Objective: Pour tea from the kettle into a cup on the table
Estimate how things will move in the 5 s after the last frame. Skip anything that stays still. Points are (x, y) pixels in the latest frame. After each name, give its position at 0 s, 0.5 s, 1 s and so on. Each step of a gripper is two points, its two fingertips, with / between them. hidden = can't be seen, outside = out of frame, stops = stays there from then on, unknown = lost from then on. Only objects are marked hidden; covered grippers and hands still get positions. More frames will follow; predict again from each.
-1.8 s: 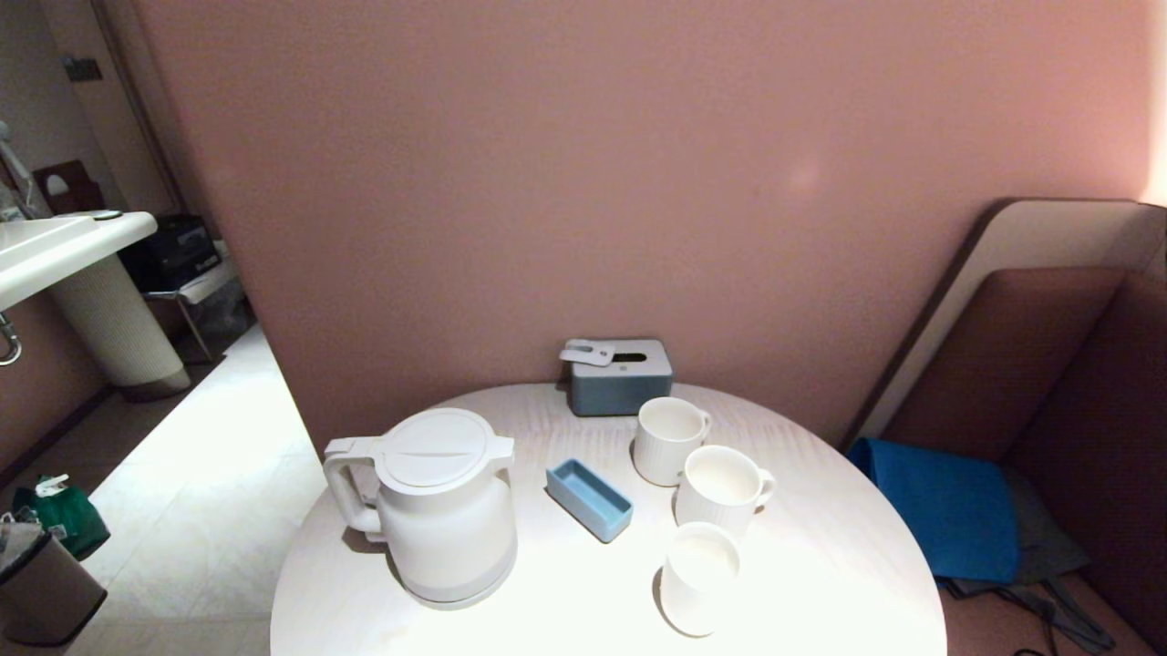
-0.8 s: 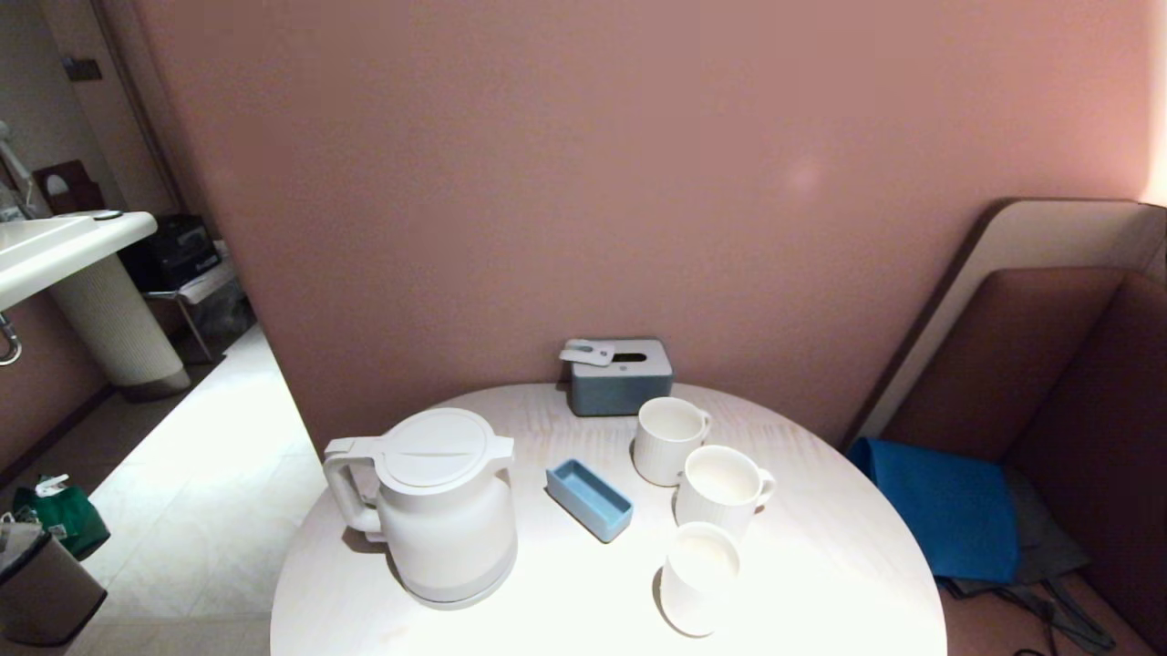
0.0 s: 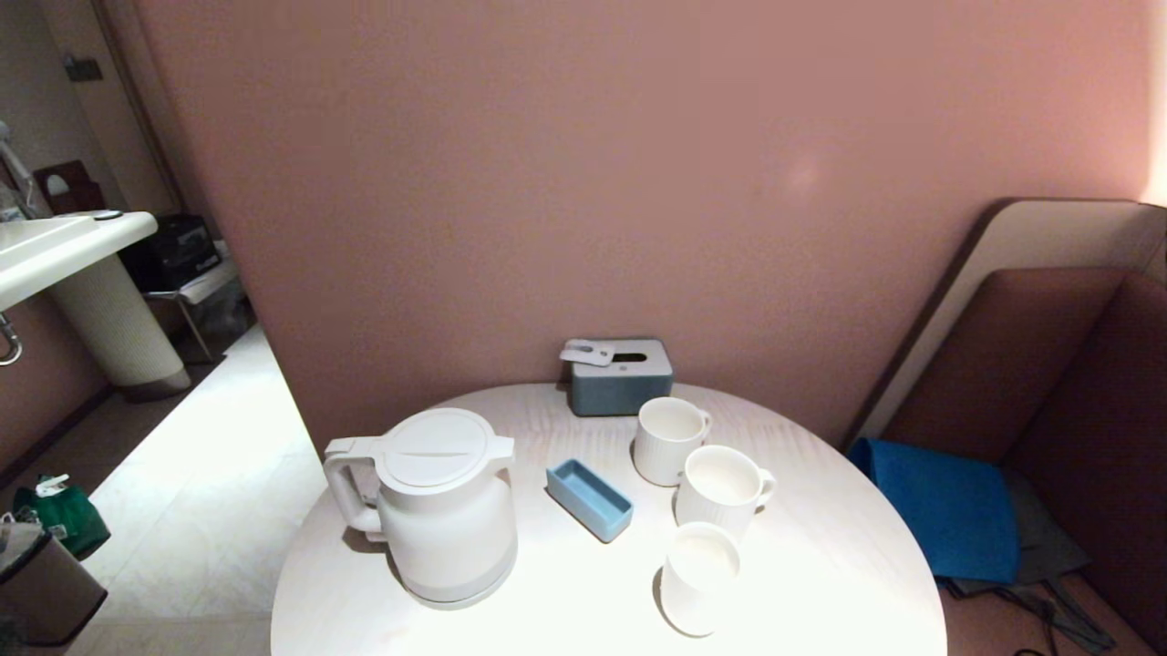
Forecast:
robot's left gripper: (8, 598)/(14, 598) (132, 450)/(137, 450) (203, 473)/(207, 472) (285, 484)/(289, 484) (329, 514)/(332, 514) (318, 494)/(349, 493) (305, 491)/(374, 490) (303, 481)/(386, 480) (306, 461)/(391, 459) (310, 481)/(396, 479) (317, 455)/(401, 450)

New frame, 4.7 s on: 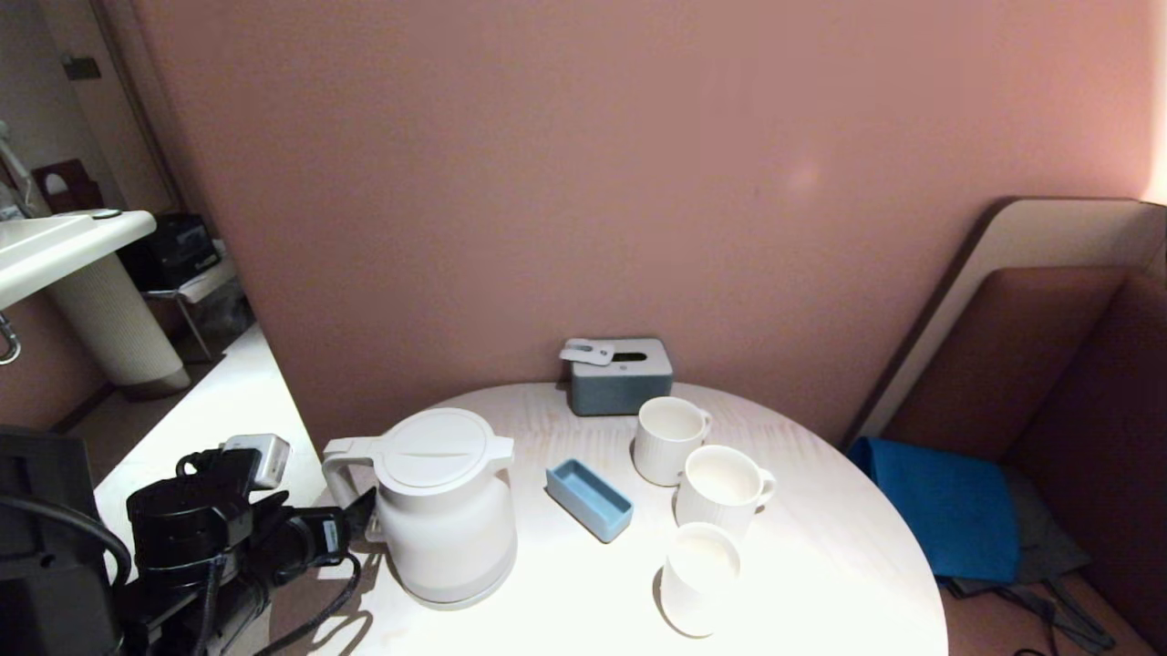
white electric kettle: (439, 505) (439, 505) (442, 505) (443, 505) (443, 505) (443, 505) (440, 505) (437, 503) (433, 499) (429, 487) (438, 466)
robot's left gripper: (312, 472)/(397, 469) (320, 452)/(404, 447) (327, 443)/(409, 438) (328, 445)/(409, 439) (329, 444)/(410, 439) (327, 442)/(409, 436) (343, 441)/(394, 437) (362, 440)/(377, 439) (363, 437)/(377, 436) (356, 420)/(371, 418) (363, 384)/(379, 383)

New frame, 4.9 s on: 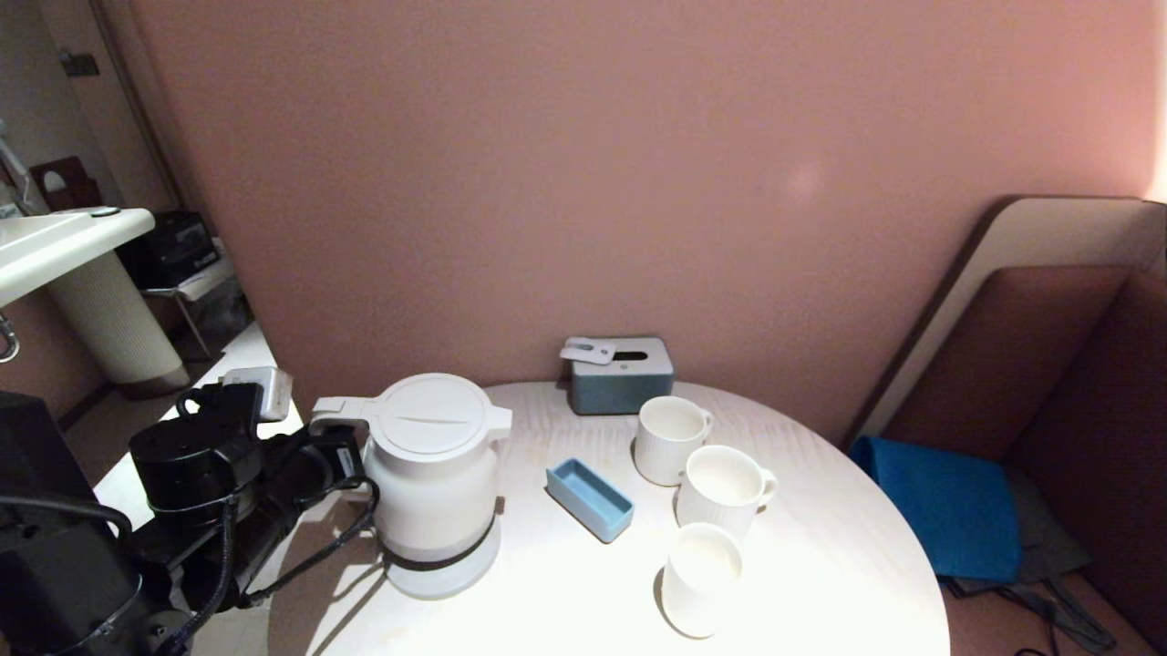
white electric kettle: (427, 466) (469, 466) (510, 465) (539, 476) (565, 490) (573, 500) (578, 510) (583, 500) (588, 491) stops
robot's left gripper: (355, 393)/(371, 392) (394, 358)/(410, 357) (434, 353)/(451, 355) (465, 364)/(483, 367) (493, 366)/(511, 371) (514, 380)/(531, 386) (521, 381)/(537, 388) (532, 371)/(549, 378) (535, 367)/(551, 375) (540, 352)/(556, 360) (544, 351)/(560, 360)

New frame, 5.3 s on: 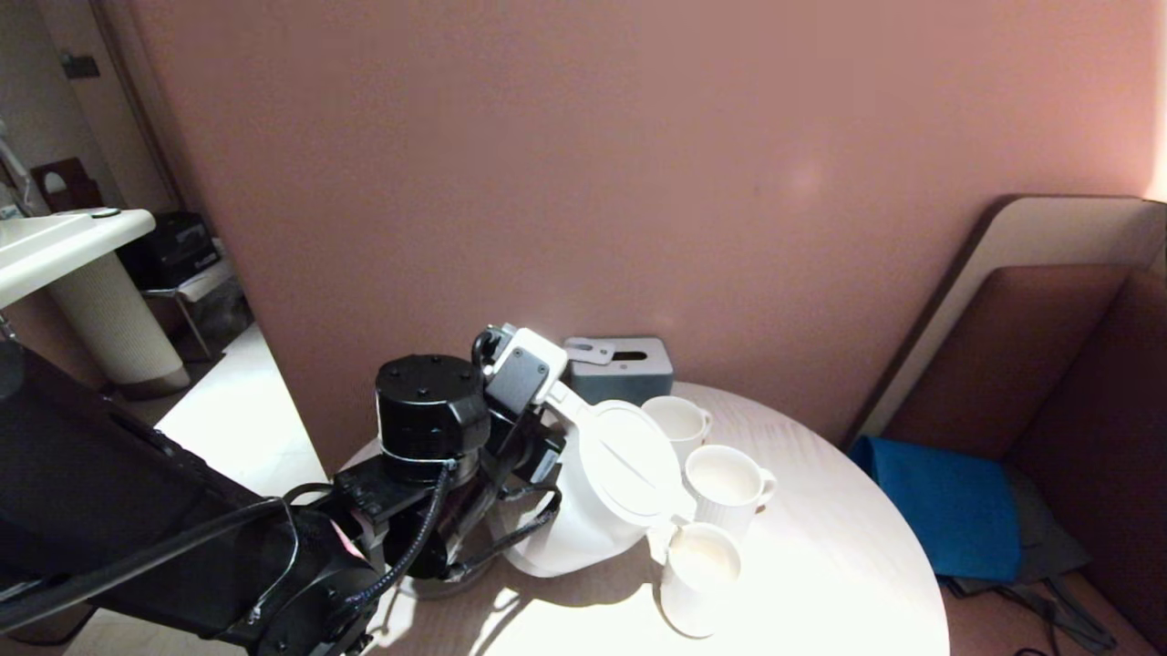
white electric kettle: (591, 485) (598, 481) (598, 474) (609, 479) (609, 479) (607, 475) (607, 473) (607, 470) (613, 471) (619, 472) (611, 483)
robot's left gripper: (547, 352)/(563, 361) (556, 348)/(572, 358) (561, 340)/(577, 351) (575, 340)/(591, 352) (576, 338)/(592, 350) (578, 336)/(593, 349) (580, 334)/(595, 347) (583, 330)/(598, 343) (583, 331)/(598, 344) (581, 334)/(597, 345) (575, 346)/(591, 356)

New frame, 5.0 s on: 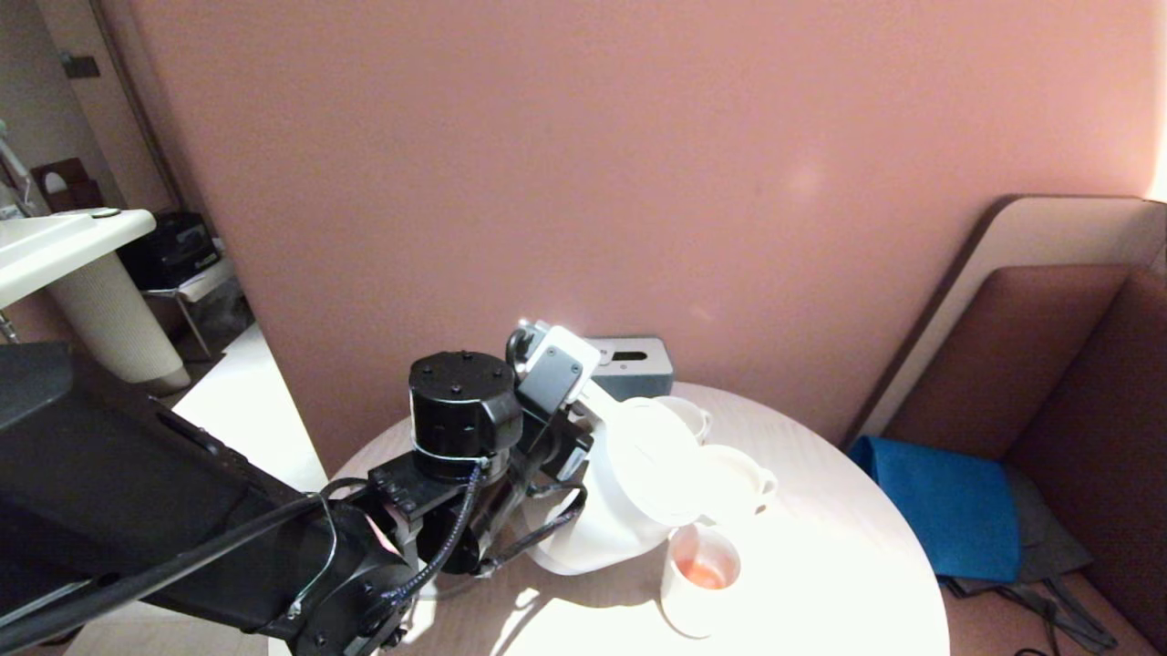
white electric kettle: (611, 483) (628, 454) (626, 446) (624, 435) (626, 424) (631, 404) (632, 389) (635, 371) (636, 369) (648, 370) (663, 372)
robot's left gripper: (575, 346)/(591, 356) (582, 322)/(598, 332) (586, 308)/(602, 316) (583, 309)/(598, 318) (583, 299)/(598, 308) (582, 282)/(598, 290) (588, 259)/(604, 267) (593, 243)/(609, 252) (597, 236)/(613, 246) (610, 231)/(626, 242) (631, 241)/(646, 252)

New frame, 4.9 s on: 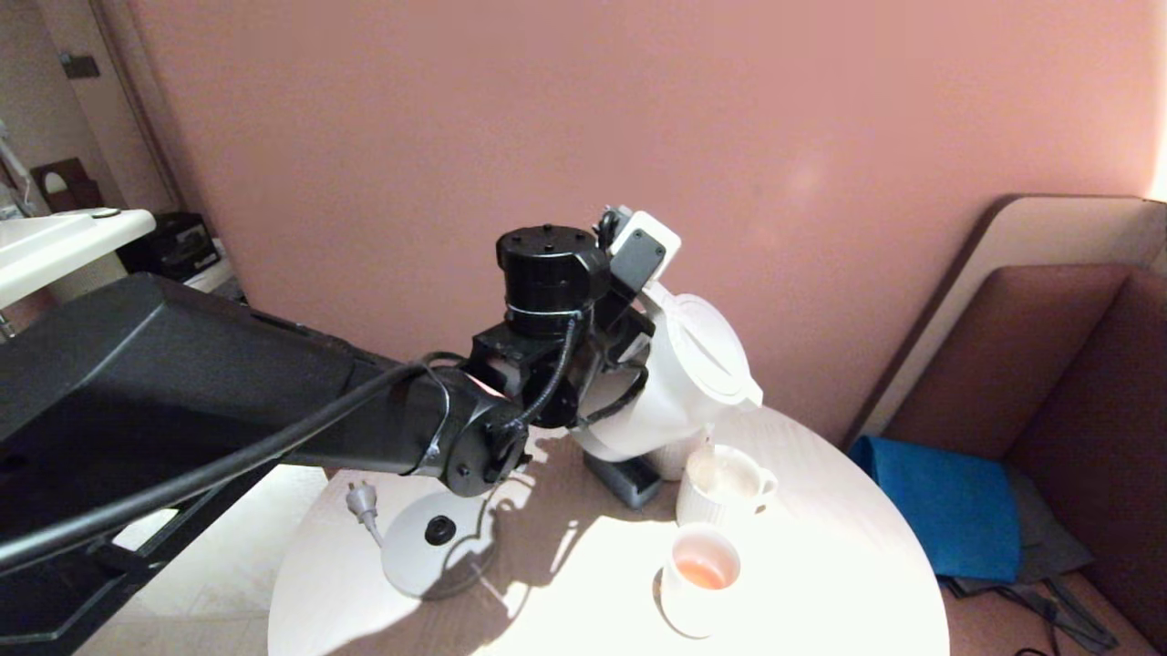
white electric kettle: (664, 372) (661, 373) (657, 372) (646, 369) (640, 369) stops

